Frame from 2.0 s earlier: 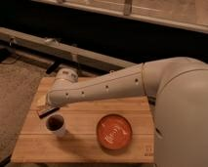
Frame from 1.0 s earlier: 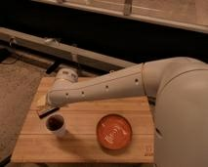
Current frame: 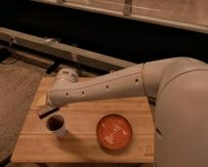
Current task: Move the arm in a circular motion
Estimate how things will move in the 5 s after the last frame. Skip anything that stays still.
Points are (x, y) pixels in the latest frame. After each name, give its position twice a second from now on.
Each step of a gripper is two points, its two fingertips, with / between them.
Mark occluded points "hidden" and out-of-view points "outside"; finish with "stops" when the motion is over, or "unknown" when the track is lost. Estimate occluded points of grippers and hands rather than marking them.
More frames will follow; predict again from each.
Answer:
robot's right gripper: (65, 109)/(39, 110) (65, 109)/(39, 110) (65, 109)/(39, 110) (65, 109)/(39, 110) (65, 109)/(39, 110) (69, 116)/(40, 120) (88, 124)/(60, 126) (113, 123)/(87, 119) (124, 104)/(99, 100) (114, 88)/(90, 87) (94, 82)/(71, 85)

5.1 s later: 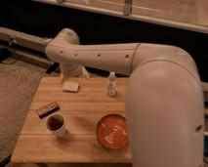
robot's right gripper: (87, 82)/(64, 87) (66, 91)/(41, 101) (52, 108)/(22, 125) (69, 125)/(39, 139) (99, 133)/(69, 138) (126, 126)/(99, 123) (137, 108)/(112, 103) (126, 92)/(103, 89) (105, 81)/(83, 82) (82, 82)/(59, 87) (64, 96)/(38, 107)

